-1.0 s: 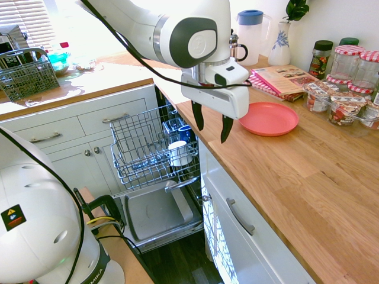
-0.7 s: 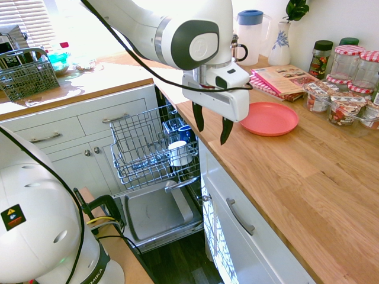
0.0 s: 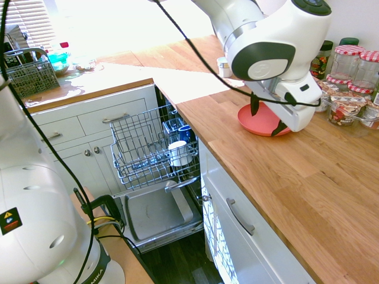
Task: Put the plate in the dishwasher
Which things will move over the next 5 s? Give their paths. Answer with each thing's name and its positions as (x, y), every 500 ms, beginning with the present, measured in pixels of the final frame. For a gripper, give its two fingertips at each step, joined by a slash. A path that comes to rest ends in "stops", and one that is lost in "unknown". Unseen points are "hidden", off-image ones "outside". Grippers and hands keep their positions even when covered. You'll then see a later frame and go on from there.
red plate: (268, 119) (268, 119) (267, 118) (265, 117) (262, 114) (206, 99) (142, 82) (137, 118) (143, 127) (137, 137) (133, 140)
robot gripper: (253, 116)/(272, 135) (264, 120)/(280, 139) (268, 122)/(280, 137) (272, 127)/(278, 134) (276, 123)/(278, 128) (217, 98)/(219, 100) (149, 69)/(152, 69) (138, 102)/(141, 101) (143, 110)/(146, 109) (138, 120)/(142, 119) (135, 121)/(141, 118)

